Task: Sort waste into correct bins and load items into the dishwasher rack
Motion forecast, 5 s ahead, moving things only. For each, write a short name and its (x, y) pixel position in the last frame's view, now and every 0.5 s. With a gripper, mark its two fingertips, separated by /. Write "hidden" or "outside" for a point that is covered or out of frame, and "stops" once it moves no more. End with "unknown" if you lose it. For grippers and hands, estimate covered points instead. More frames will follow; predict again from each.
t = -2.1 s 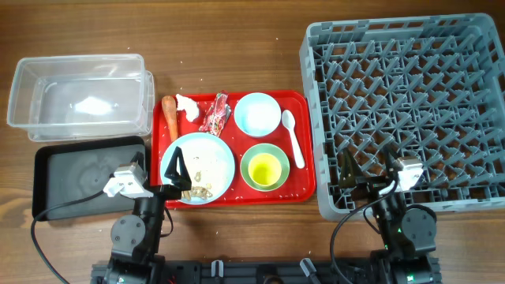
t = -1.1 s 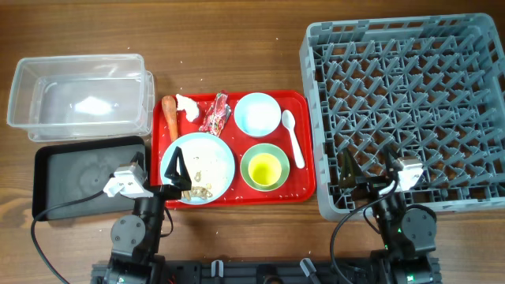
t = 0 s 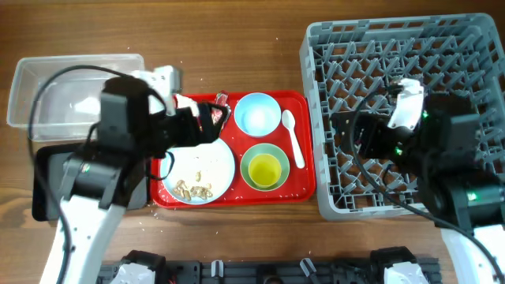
yellow cup: (264, 169) (264, 169) (260, 151) (254, 142) (258, 138) (297, 147) (337, 157) (368, 165) hidden hidden hidden
green bowl: (264, 167) (264, 167) (264, 167) (264, 167) (264, 167) (264, 167) (264, 167) (264, 166) (265, 159) (266, 152) (303, 129)
robot's left gripper: (188, 110)/(226, 108) (243, 163)/(262, 167) (244, 148)/(245, 148) (243, 134)/(243, 134) (247, 136)/(247, 136) (225, 118)/(231, 119) (222, 124)/(232, 120) (218, 123)/(232, 119) (188, 132)/(213, 123) (132, 140)/(171, 121) (131, 140)/(171, 121)
robot's right gripper: (334, 118)/(372, 121) (332, 129)/(369, 136) (332, 129)/(369, 137) (288, 153)/(292, 116) (245, 153)/(250, 129) (320, 145)/(344, 140) (357, 154)/(384, 162) (352, 127)/(386, 134) (281, 152)/(306, 144) (285, 162)/(288, 162) (358, 114)/(359, 115)

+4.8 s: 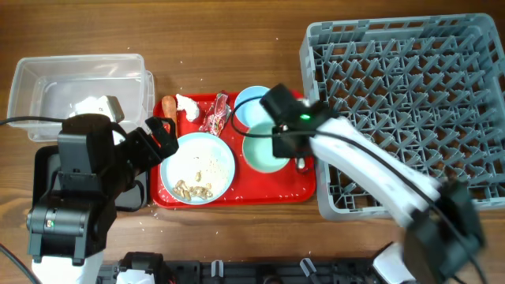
green bowl: (267, 148) (358, 100) (414, 71) (399, 78) (384, 85) (372, 92) hidden (372, 92) stops
light blue bowl: (257, 108) (257, 108) (257, 108) (257, 108) (257, 108) (257, 108) hidden (458, 82) (461, 78) (457, 85) (435, 82)
robot's right gripper: (294, 145)/(295, 145) (456, 78)/(457, 79) (430, 73)/(430, 73) (366, 81)/(399, 72) (267, 109)/(290, 112) (278, 118)/(279, 118) (375, 64)/(375, 64) (474, 81)/(474, 81) (475, 73)/(475, 73) (470, 82)/(470, 82) (430, 66)/(453, 58)

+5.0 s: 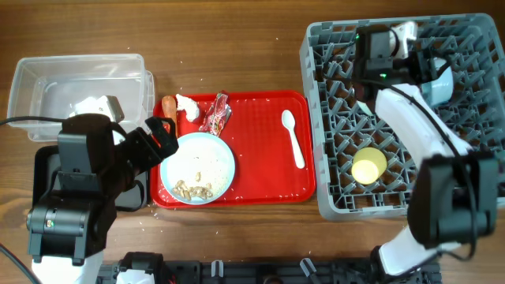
light blue bowl: (435, 82) (414, 83) stops
white plastic spoon: (294, 138) (294, 138) (292, 139) (286, 144) hidden (320, 94) stops
robot's left gripper: (131, 140)/(170, 120) (131, 140)/(170, 120) (131, 140)/(170, 120) (131, 140)/(170, 120) (131, 140)/(170, 120) (131, 140)/(170, 120) (131, 140)/(170, 120) (131, 140)/(170, 120) (131, 140)/(170, 120) (169, 112)/(203, 99) (212, 109)/(238, 111)
robot's right gripper: (430, 66)/(453, 58) (300, 91)/(325, 79) (278, 146)/(299, 141) (286, 140)/(289, 139) (332, 106)/(338, 105) (321, 116)/(364, 109) (361, 145)/(412, 133) (350, 155)/(391, 151) (349, 148)/(389, 144) stops

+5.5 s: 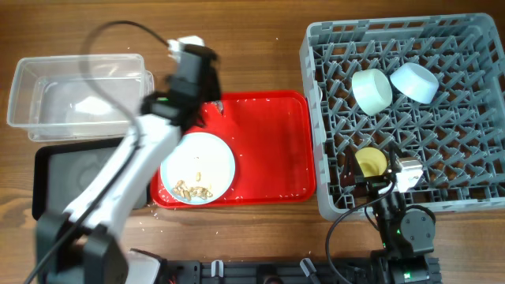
red candy wrapper: (210, 101) (196, 104) (200, 104) (164, 104) (118, 104) stops
crumpled white tissue: hidden (188, 106) (190, 106) (190, 106) (190, 106) hidden hidden hidden hidden (89, 84) (89, 84)
orange carrot: hidden (170, 119) (170, 119) (170, 119) (170, 119) hidden hidden (170, 119) (171, 119) (165, 124) (132, 151)
robot's left gripper: (201, 75)/(201, 75) (133, 73)/(145, 67) (197, 99)/(204, 96) (192, 75)/(192, 75) (106, 82)/(123, 68) (192, 110)/(210, 110) (182, 69)/(182, 69) (109, 85)/(132, 73) (165, 109)/(184, 104) (167, 112)/(174, 110) (126, 121)/(134, 116)

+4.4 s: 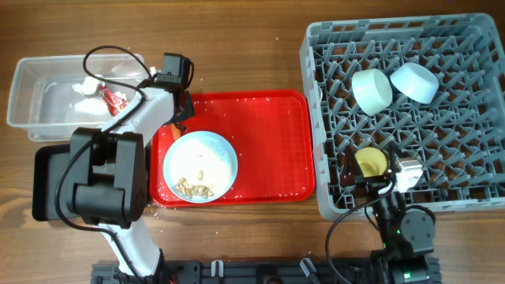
orange carrot: (171, 119) (139, 146) (106, 172) (80, 193) stops
light blue plate: (200, 166) (200, 166) (200, 166) (200, 165) (197, 159) (194, 153) (174, 149) (118, 157) (97, 159) (128, 146) (241, 95)
rice and peanut scraps: (200, 180) (200, 180) (200, 180) (200, 180) hidden hidden hidden (108, 179) (99, 185) stops
robot's left gripper: (167, 112)/(174, 111) (143, 98)/(151, 94) (77, 179)/(79, 170) (116, 140)/(139, 111) (237, 166)/(248, 167) (236, 161)/(236, 161) (219, 142)/(220, 142) (135, 125)/(135, 125) (94, 133)/(94, 133) (95, 144)/(95, 144) (259, 66)/(259, 66)

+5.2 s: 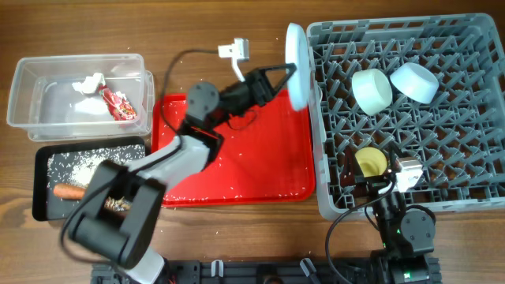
light blue plate: (297, 66) (312, 80) (318, 87) stops
robot's left gripper: (297, 63)/(297, 63) (322, 56)/(322, 56) (309, 73)/(322, 64) (204, 95)/(235, 89) (159, 129)/(207, 126) (128, 113)/(177, 120) (132, 147)/(176, 151) (137, 148)/(180, 153) stops

